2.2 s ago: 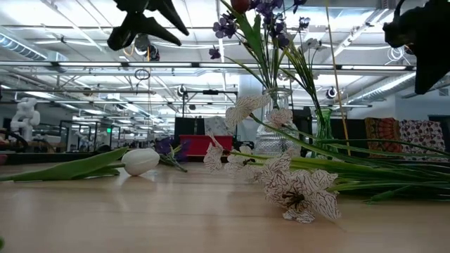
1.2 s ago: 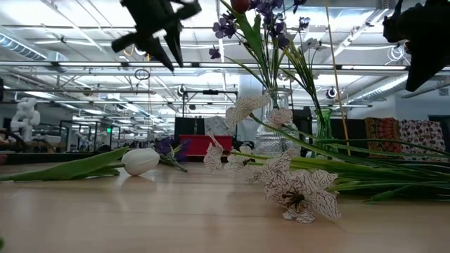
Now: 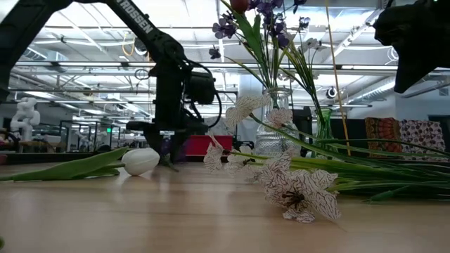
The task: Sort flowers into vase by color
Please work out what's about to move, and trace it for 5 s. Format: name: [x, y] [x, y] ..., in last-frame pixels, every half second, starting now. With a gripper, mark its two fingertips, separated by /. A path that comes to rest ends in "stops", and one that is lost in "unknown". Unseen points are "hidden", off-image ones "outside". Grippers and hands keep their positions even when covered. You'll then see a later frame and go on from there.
purple flower bunch: [171, 152] [169, 129] [164, 60] hidden hidden [273, 10] [276, 28] [273, 29] [271, 32] [272, 36] [274, 41]
robot's left gripper: [157, 164]/[170, 165] [143, 135]/[144, 135] [163, 71]/[164, 71] outside outside outside outside outside [272, 11]/[273, 10] [278, 37]/[280, 36] [278, 43]/[282, 36]
robot's right gripper: [398, 92]/[398, 92] [394, 92]/[394, 92] [390, 91]/[390, 91] [385, 89]/[385, 89] [381, 87]/[381, 87] [371, 81]/[371, 81] stops

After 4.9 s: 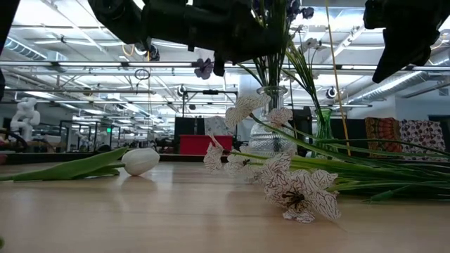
purple flower bunch: [274, 41] [274, 42] [269, 41] [251, 42] [246, 43] [248, 44] [248, 44] [240, 44] [227, 44] [222, 44] [221, 44]
clear glass vase: [271, 131] [271, 131] [271, 131] [258, 131] [250, 131] [248, 131] stops
robot's left gripper: [277, 46]/[280, 41] [276, 42]/[283, 28] [253, 32]/[259, 17] [225, 32]/[229, 17] [237, 6]/outside outside outside outside outside outside outside
robot's right gripper: [374, 82]/[374, 82] [375, 82]/[375, 82] [375, 82]/[375, 82] [371, 79]/[371, 79] [359, 71]/[359, 71] [353, 69]/[353, 69] stops

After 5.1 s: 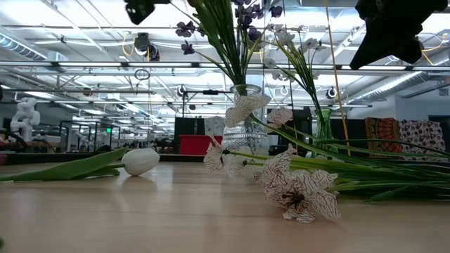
white flower bunch: [325, 169] [325, 169] [325, 169] [325, 169] [326, 168] [327, 166] [340, 147] [368, 104] [351, 62] [344, 45] [341, 34]
robot's left gripper: [168, 1]/outside [132, 24]/[130, 15] [120, 72]/[116, 65] [107, 93]/[101, 87] [107, 93]/[101, 87] [109, 90]/[103, 85] [115, 85]/[110, 79] [118, 86]/[113, 80] [120, 86]/[116, 80] [126, 88]/[125, 84] [128, 88]/[127, 83]
robot's right gripper: [351, 68]/[351, 68] [347, 66]/[347, 66] [324, 64]/[324, 64] [343, 76]/[341, 83] [362, 126]/[347, 136] [389, 213]/[357, 199] [384, 207]/[383, 206] [397, 133]/[396, 133] [334, 67]/[334, 67] [336, 17]/[336, 17] [336, 13]/[336, 13]

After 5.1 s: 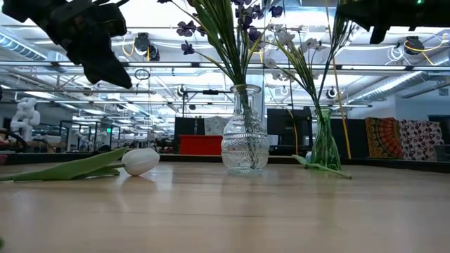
white flower bunch: [340, 32] [334, 35] [328, 38] [328, 37] [330, 35] [328, 44] [323, 60] [322, 70] [327, 68] stops
robot's right gripper: [336, 12]/[336, 12] [339, 9]/[339, 9] [320, 27]/[320, 27] [320, 15]/[320, 16] [326, 10]/[326, 10] [314, 30]/[314, 30] [305, 53]/[305, 54] [311, 71]/[313, 73] [344, 59]/[347, 66] [395, 86]/[402, 91] [406, 97]/[406, 97]

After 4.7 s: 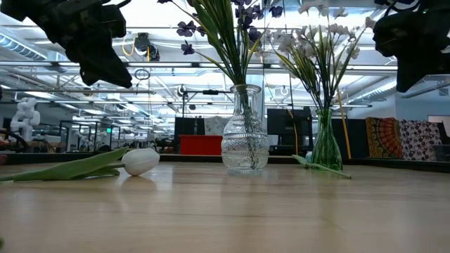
red tulip: [1, 160] [1, 160] [1, 160] [1, 160] [1, 160] hidden hidden hidden [55, 116] [93, 46] hidden
white tulip: [88, 167] [88, 167] [88, 167] [88, 167] [88, 167] [88, 167] [90, 166] [96, 166] [105, 166] [114, 167] [114, 167]
robot's left gripper: [130, 85]/[130, 79] [127, 78]/[127, 71] [104, 90]/[114, 82] [22, 123]/[44, 118] outside outside outside outside [30, 138]/[32, 138] [91, 18]/[92, 17] outside
robot's right gripper: [400, 91]/[401, 92] [406, 97]/[406, 97] [419, 128]/[419, 128] [410, 126]/[410, 126] [408, 125]/[408, 125] [400, 122]/[400, 122] [390, 116]/[390, 116] [377, 109]/[377, 109] [376, 108]/[376, 108] [374, 109]/[374, 109] [383, 85]/[383, 85]

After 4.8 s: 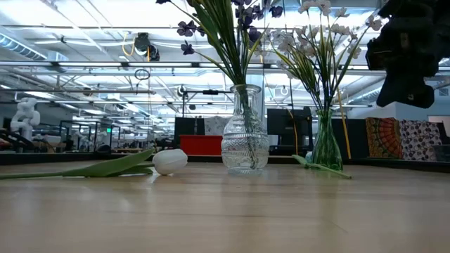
robot's right gripper: [378, 105]/[378, 105] [378, 32]/[378, 32] outside outside outside outside outside outside outside outside outside

